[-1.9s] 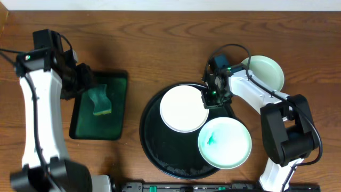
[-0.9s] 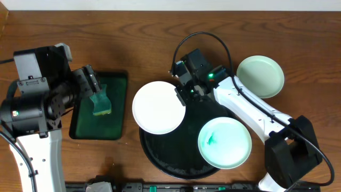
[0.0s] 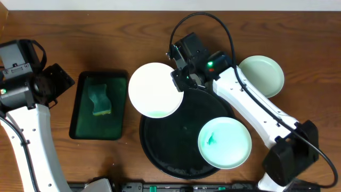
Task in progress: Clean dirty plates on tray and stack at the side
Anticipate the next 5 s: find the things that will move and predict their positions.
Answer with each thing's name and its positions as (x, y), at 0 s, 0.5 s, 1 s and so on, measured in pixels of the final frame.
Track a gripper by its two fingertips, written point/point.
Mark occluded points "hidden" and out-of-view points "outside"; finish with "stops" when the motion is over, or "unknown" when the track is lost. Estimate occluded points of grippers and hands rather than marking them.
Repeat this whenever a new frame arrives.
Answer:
white plate: (156, 90) (145, 80) (122, 85) (99, 78) (92, 70) (91, 63) (109, 71) (165, 63) (231, 62) (257, 76) (258, 78)
robot's left gripper: (39, 98)/(62, 80) (37, 99)/(59, 81) (24, 102)/(45, 82) (25, 104)/(46, 84) (25, 104)/(46, 84) (25, 104)/(46, 84) (25, 104)/(46, 84) (37, 103)/(57, 85) (89, 85)/(111, 76) (99, 83)/(122, 76) (99, 83)/(122, 77)
robot's right gripper: (178, 79)/(178, 79) (165, 67)/(165, 67) (140, 70)/(140, 70) (120, 64)/(120, 64) (113, 59)/(113, 59) (113, 53)/(113, 53) (124, 65)/(124, 65) (188, 53)/(188, 53) (260, 60)/(260, 60) (285, 87)/(285, 87) (279, 88)/(279, 88)

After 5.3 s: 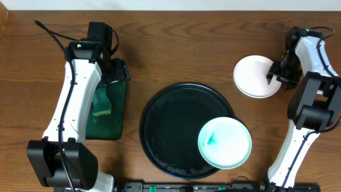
mint green plate: (225, 143) (225, 143) (225, 143) (225, 143) (225, 143) (225, 143) (221, 141) (213, 135) (202, 132) (192, 131) (189, 131)
round black tray: (188, 131) (188, 131) (188, 131) (188, 131) (188, 131) (188, 131) (188, 131) (188, 131) (186, 131) (182, 130) (179, 129)
robot's left gripper: (99, 83)/(122, 76) (100, 82)/(122, 76) (99, 81)/(122, 76) (99, 81)/(122, 77) (102, 79)/(124, 75) (102, 79)/(125, 75) (102, 78)/(125, 75) (102, 78)/(125, 75) (103, 80)/(124, 77) (92, 95)/(114, 89) (96, 102)/(114, 96)
robot's right gripper: (269, 84)/(285, 89) (238, 57)/(250, 58) (198, 88)/(215, 83) (215, 99)/(235, 95) (228, 127)/(251, 127) (232, 159)/(252, 163) (238, 154)/(247, 158) (239, 145)/(239, 145) (225, 129)/(225, 129) (213, 127)/(213, 127) (211, 128)/(211, 128)

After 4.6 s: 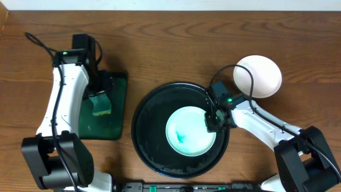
green and yellow sponge: (100, 100) (100, 100) (100, 100) (100, 100) (101, 99) (100, 99) (104, 99) (137, 97) (183, 113) (191, 131) (187, 132)
robot's left gripper: (88, 96)/(109, 89) (97, 102)/(114, 96) (93, 100)/(108, 94) (95, 103)/(107, 98) (101, 102)/(102, 102) (94, 98)/(95, 97) (100, 101)/(102, 100) (136, 98)/(138, 98) (185, 117)/(186, 117) (196, 132)/(197, 132) (184, 134)/(185, 134)
robot's right gripper: (213, 127)/(213, 127) (211, 128)/(211, 128) (211, 128)/(211, 128) (211, 129)/(211, 129) (211, 129)/(211, 129) (211, 129)/(211, 129) (211, 130)/(211, 130) (211, 130)/(211, 130) (211, 130)/(211, 130) (211, 131)/(211, 131) (210, 134)/(210, 134)

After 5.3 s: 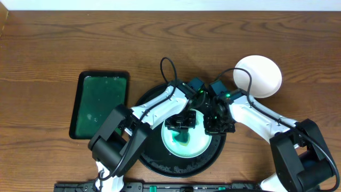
mint green plate: (186, 133) (186, 131) (184, 127) (186, 123) (192, 116) (194, 113) stops
green and yellow sponge: (182, 131) (181, 130) (172, 125) (173, 121) (183, 110) (186, 103) (182, 100) (178, 100) (186, 101) (199, 109) (202, 111)
round black tray: (177, 130) (177, 128) (175, 124) (177, 120) (184, 113) (187, 111) stops
robot's left gripper: (180, 132)/(182, 132) (179, 130)/(181, 131) (165, 125)/(167, 125) (171, 120)/(172, 120) (184, 108)/(185, 109) (191, 104)/(192, 104) (168, 100)/(170, 100) (175, 101)/(176, 101) (185, 100)/(186, 101) (202, 110)/(203, 110) (204, 115)/(206, 114)
robot's right gripper: (211, 133)/(211, 133) (210, 125)/(210, 125) (209, 123)/(209, 123) (211, 122)/(211, 122) (215, 121)/(215, 121) (218, 120)/(218, 120) stops

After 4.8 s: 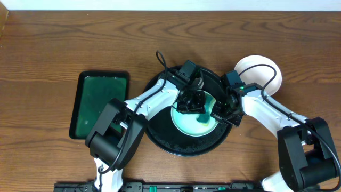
mint green plate: (194, 113) (195, 113) (195, 113) (195, 113) (195, 113) (196, 113) (196, 113) (196, 113) (196, 113) (193, 113) (182, 110)
green and yellow sponge: (205, 111) (197, 111) (190, 112) (181, 104) (187, 113) (171, 106) (129, 93) (119, 97) (109, 101) (101, 104) (101, 103)
robot's left gripper: (204, 112)/(205, 112) (195, 117)/(196, 116) (184, 116)/(185, 115) (175, 101)/(176, 101) (182, 113)/(183, 114) (172, 103)/(173, 103) (116, 90)/(118, 90) (94, 98)/(95, 98) (92, 106)/(107, 99) (90, 98)/(108, 89) (93, 107)/(113, 98)
robot's right gripper: (218, 121)/(218, 121) (218, 122)/(218, 122) (218, 122)/(218, 122) (218, 122)/(218, 122) (218, 122)/(218, 122) (218, 123)/(218, 123) (218, 123)/(218, 123) (218, 123)/(218, 123) (219, 123)/(219, 123) (218, 119)/(218, 119) (198, 106)/(198, 106)

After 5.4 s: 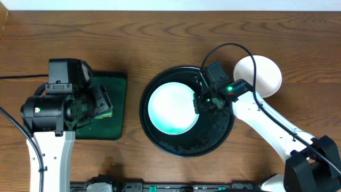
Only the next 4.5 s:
mint green plate: (174, 108) (167, 103) (159, 85) (146, 80) (121, 86) (99, 87) (91, 87) (90, 83) (89, 70) (96, 59)
robot's left gripper: (86, 108)/(106, 99) (59, 115)/(84, 100) (50, 116)/(75, 100) (36, 126)/(57, 106) (33, 132)/(53, 110) (37, 133)/(56, 111) (41, 132)/(59, 110) stops
robot's right gripper: (197, 105)/(197, 105) (191, 104)/(191, 104) (185, 86)/(185, 86) (170, 76)/(170, 76) (144, 74)/(144, 74) (124, 78)/(124, 78) (112, 79)/(112, 79) (120, 65)/(120, 65) (109, 58)/(109, 58) (113, 48)/(113, 48)

